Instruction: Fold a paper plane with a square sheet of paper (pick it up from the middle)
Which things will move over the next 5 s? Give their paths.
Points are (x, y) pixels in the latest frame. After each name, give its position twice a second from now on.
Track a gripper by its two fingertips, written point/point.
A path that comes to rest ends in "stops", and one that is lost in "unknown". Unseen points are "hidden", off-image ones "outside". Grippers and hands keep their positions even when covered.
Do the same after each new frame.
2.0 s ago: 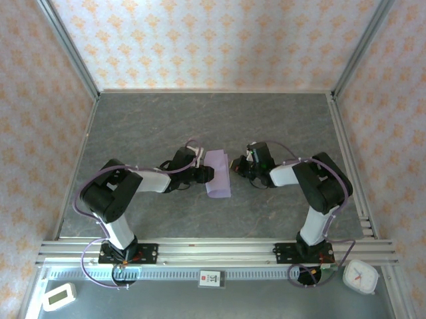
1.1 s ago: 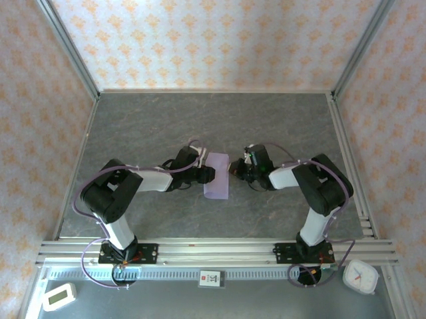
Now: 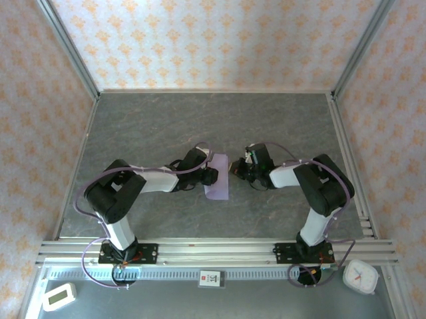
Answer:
robot's left gripper: (209, 173)/(216, 174) (208, 172)/(216, 173) (209, 172)/(216, 174) (210, 173)/(217, 174) (211, 163)/(220, 164) (208, 180)/(215, 180) (211, 186)/(217, 187) (214, 181)/(219, 181) (211, 190)/(216, 191) (213, 155)/(215, 155) (207, 166)/(209, 166)
robot's right gripper: (231, 169)/(231, 169) (231, 171)/(231, 172) (228, 172)/(228, 173) (221, 167)/(221, 167) (222, 171)/(222, 171) stops

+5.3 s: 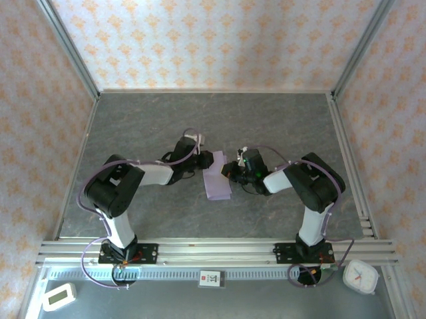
folded lilac paper sheet: (216, 175) (216, 175) (216, 176) (216, 176) (216, 176) (215, 175) (213, 176) (212, 176) (209, 176) stops
robot's right gripper: (222, 171)/(222, 171) (222, 171)/(222, 171) (222, 171)/(222, 171) (234, 165)/(234, 165) (229, 167)/(235, 170) (225, 166)/(230, 170) (222, 167)/(226, 170) (222, 165)/(226, 168) (220, 167)/(223, 170) stops

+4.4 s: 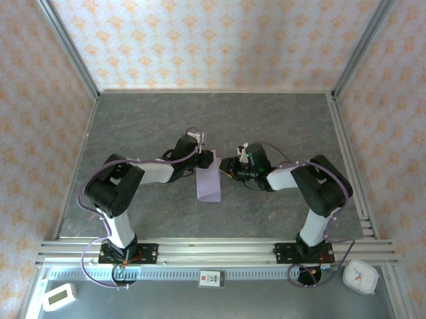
robot's left gripper: (210, 155)/(213, 155) (211, 156)/(214, 156) (211, 156)/(214, 156) (210, 155)/(213, 156) (210, 156)/(212, 156) (207, 153)/(210, 153) (206, 159)/(208, 159) (206, 162)/(209, 162) (202, 170)/(205, 170) (201, 158)/(204, 158) (203, 157)/(206, 157)
robot's right gripper: (218, 167)/(222, 170) (217, 167)/(221, 170) (216, 167)/(220, 170) (214, 167)/(219, 171) (214, 172)/(214, 172) (219, 179)/(219, 179) stops

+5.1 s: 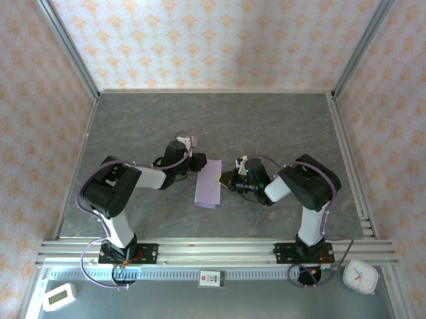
robot's left gripper: (204, 157)/(206, 157) (204, 161)/(206, 161) (206, 159)/(209, 159) (202, 175)/(204, 175) (207, 174)/(211, 174) (201, 192)/(204, 192) (197, 193)/(200, 194) (197, 192)/(200, 193) (204, 170)/(207, 171) (205, 156)/(208, 157) (201, 160)/(203, 160)
robot's right gripper: (218, 180)/(218, 180) (218, 179)/(218, 179) (218, 179)/(218, 179) (218, 179)/(218, 179) (216, 178)/(216, 178) (216, 178)/(216, 178) (215, 175)/(219, 177) (216, 171)/(216, 171) (211, 179)/(211, 179) stops

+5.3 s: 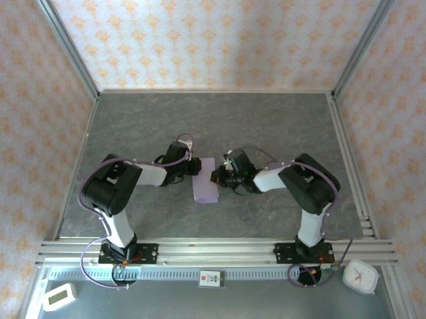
folded lilac paper sheet: (204, 180) (204, 180) (204, 179) (206, 178) (207, 177) (207, 176) (208, 175) (208, 175) (206, 176) (209, 175) (211, 175)
robot's left gripper: (199, 164)/(200, 164) (199, 163)/(200, 163) (199, 162)/(200, 162) (200, 161)/(201, 161) (201, 161)/(201, 161) (202, 160)/(202, 160) (202, 160)/(203, 160) (203, 158)/(203, 158) (202, 160)/(202, 160) (200, 158)/(201, 158) (192, 144)/(192, 144)
robot's right gripper: (210, 178)/(210, 178) (199, 175)/(199, 175) (195, 185)/(195, 185) (200, 190)/(200, 190) (197, 181)/(197, 181) (195, 185)/(195, 185) (197, 191)/(197, 191) (205, 210)/(205, 210) (192, 189)/(192, 189) (201, 192)/(201, 192) (203, 193)/(203, 193)

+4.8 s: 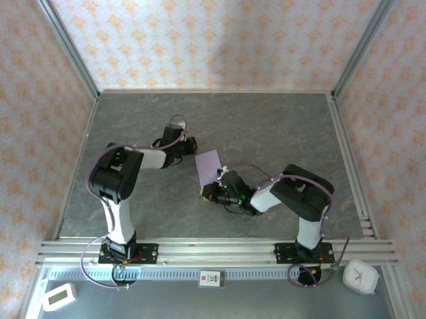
folded lilac paper sheet: (211, 175) (212, 175) (211, 175) (210, 176) (211, 177) (210, 170) (203, 157) (202, 157) (214, 171) (226, 185) (223, 187)
robot's left gripper: (195, 144)/(195, 144) (204, 155)/(205, 155) (206, 171)/(207, 171) (207, 172)/(207, 172) (207, 171)/(207, 171) (203, 164)/(203, 164) (183, 144)/(184, 143) (192, 150)/(193, 150) (211, 169)/(212, 169) (218, 173)/(219, 174) (215, 176)/(216, 176)
robot's right gripper: (202, 192)/(202, 192) (203, 193)/(203, 193) (202, 193)/(202, 193) (202, 193)/(202, 193) (203, 193)/(203, 193) (205, 191)/(205, 191) (206, 190)/(206, 190) (210, 193)/(210, 193) (225, 181)/(225, 181) (225, 181)/(225, 181) (222, 185)/(222, 185)

